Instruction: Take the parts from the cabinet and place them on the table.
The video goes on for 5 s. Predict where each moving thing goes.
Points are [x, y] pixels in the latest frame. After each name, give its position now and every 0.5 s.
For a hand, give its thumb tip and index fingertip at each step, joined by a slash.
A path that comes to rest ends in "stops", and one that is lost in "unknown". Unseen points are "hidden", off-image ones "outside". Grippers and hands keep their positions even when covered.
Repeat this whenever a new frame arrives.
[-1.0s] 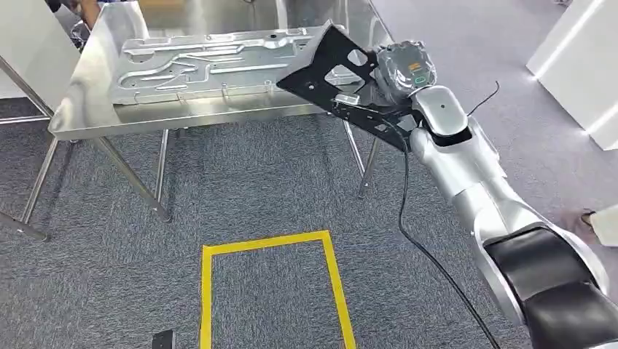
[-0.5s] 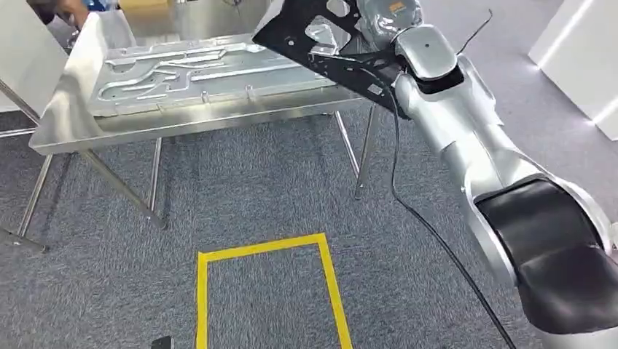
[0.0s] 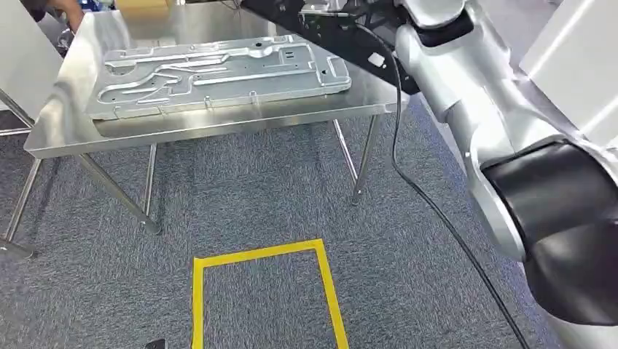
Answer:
black plastic license plate holder: [343, 10] [355, 12] [356, 18] [354, 24] [350, 30] [343, 35] [333, 40] [317, 48] [290, 67] [270, 77] [259, 86]
right robot hand: outside outside outside outside outside [328, 27]/[336, 2] [321, 29]/[329, 3] [304, 37]/[313, 7] [274, 57]/[279, 24] [254, 71]/[257, 37] [243, 81]/[245, 47]

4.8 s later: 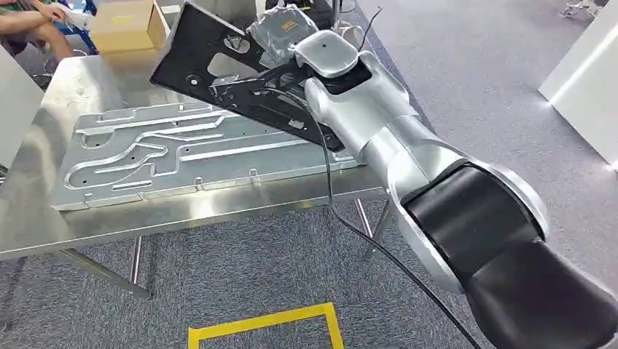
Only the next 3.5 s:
black plastic license plate holder: [258, 84] [262, 89] [269, 77] [263, 96] [257, 116] [251, 135] [240, 129] [247, 112]
right robot hand: [241, 79]/[243, 44] [245, 85]/[247, 52] [263, 69]/[270, 40] [268, 60]/[278, 28] [274, 50]/[285, 17] [280, 40]/[293, 6] outside outside

